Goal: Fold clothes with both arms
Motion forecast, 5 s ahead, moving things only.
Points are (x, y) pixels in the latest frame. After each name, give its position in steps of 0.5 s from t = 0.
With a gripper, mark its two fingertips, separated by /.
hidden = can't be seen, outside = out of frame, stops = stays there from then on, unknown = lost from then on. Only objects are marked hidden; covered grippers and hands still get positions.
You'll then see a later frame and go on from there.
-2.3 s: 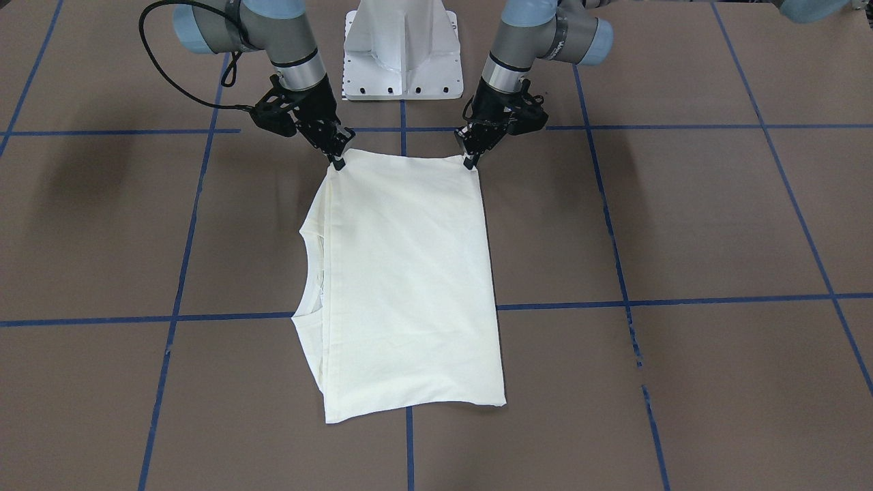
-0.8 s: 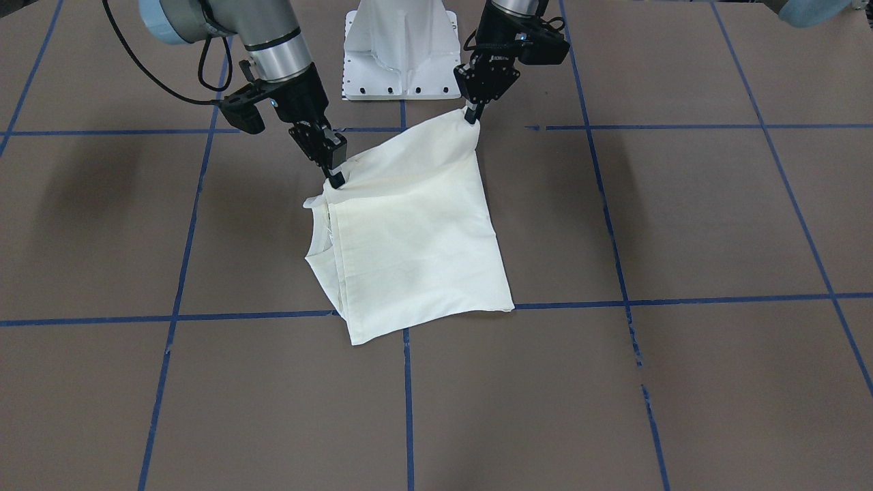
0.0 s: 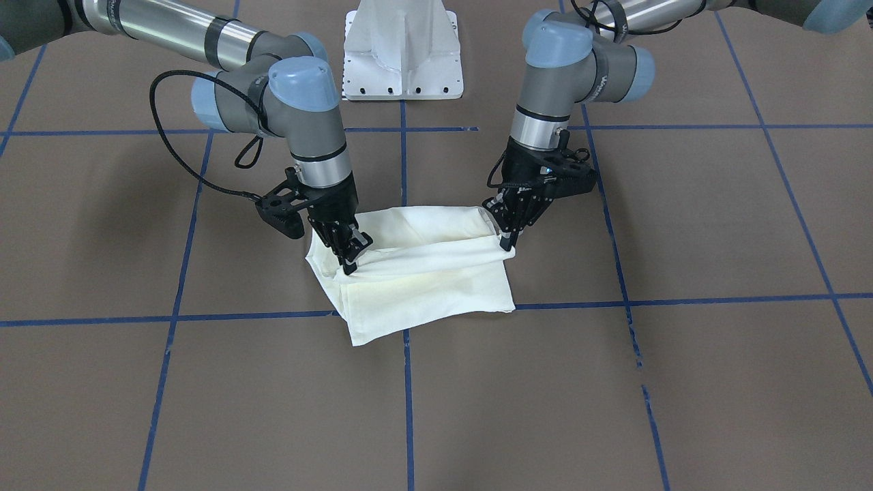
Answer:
robot's left gripper: (505, 249)/(505, 249) (510, 270)/(509, 270) (528, 260)/(516, 261) (517, 269)/(517, 269) (470, 235)/(470, 235) (454, 177)/(454, 177) (447, 153)/(447, 153) (435, 184)/(435, 184) (449, 203)/(449, 203) (469, 194)/(469, 194) (492, 190)/(492, 190)
robot's right gripper: (349, 271)/(347, 270) (350, 294)/(349, 293) (350, 296)/(349, 295) (349, 297)/(348, 296) (349, 297)/(348, 296) (349, 297)/(348, 296) (354, 303)/(345, 298) (371, 299)/(334, 280) (363, 295)/(325, 276) (364, 292)/(326, 273) (385, 263)/(348, 248)

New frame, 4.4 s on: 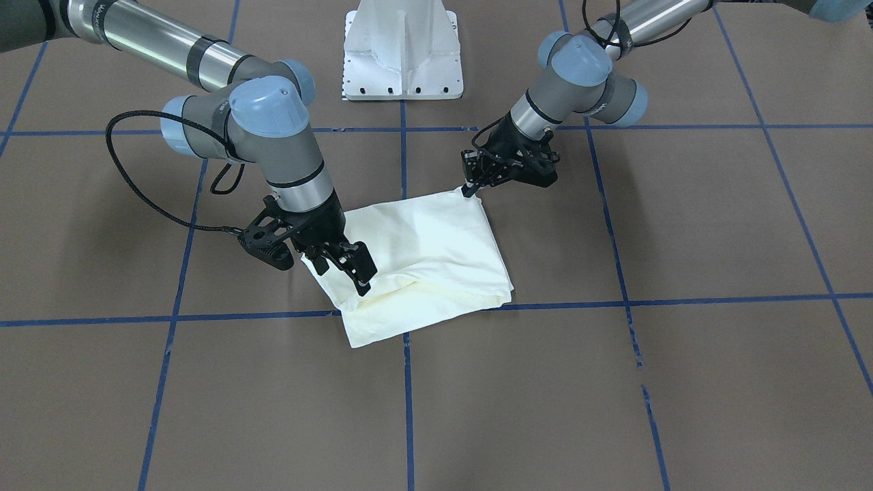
robot's left gripper: (462, 198)/(462, 197) (490, 190)/(490, 190) (497, 192)/(496, 192) (498, 192)/(498, 192) (510, 201)/(510, 201) (544, 225)/(544, 225) (702, 237)/(701, 237) outside outside outside outside
robot's right gripper: (363, 293)/(325, 274) (381, 270)/(343, 254) (383, 257)/(362, 250) (384, 312)/(384, 312) (336, 360)/(336, 360) (237, 350)/(237, 350) outside outside outside outside outside

